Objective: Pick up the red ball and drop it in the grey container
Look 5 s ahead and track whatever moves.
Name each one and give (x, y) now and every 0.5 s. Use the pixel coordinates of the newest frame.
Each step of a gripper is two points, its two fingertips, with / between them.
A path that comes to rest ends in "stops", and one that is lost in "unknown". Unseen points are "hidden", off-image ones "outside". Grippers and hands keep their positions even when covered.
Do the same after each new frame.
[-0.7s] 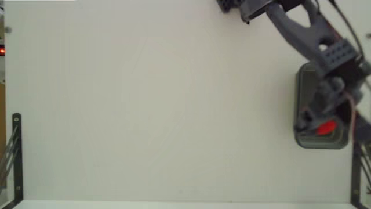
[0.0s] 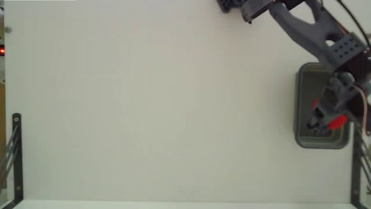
red ball: (330, 113) (327, 107) (323, 102) (323, 102) (323, 102) (323, 102) hidden hidden (323, 102) stops
gripper: (348, 117)/(329, 94) (350, 115)/(314, 72) (350, 115)/(314, 72) (350, 115)/(314, 72) (350, 115)/(314, 72) (349, 115)/(313, 71) (339, 115)/(306, 70) (318, 115)/(291, 67) (291, 110)/(274, 60) (269, 100)/(261, 50) (255, 91)/(253, 43)

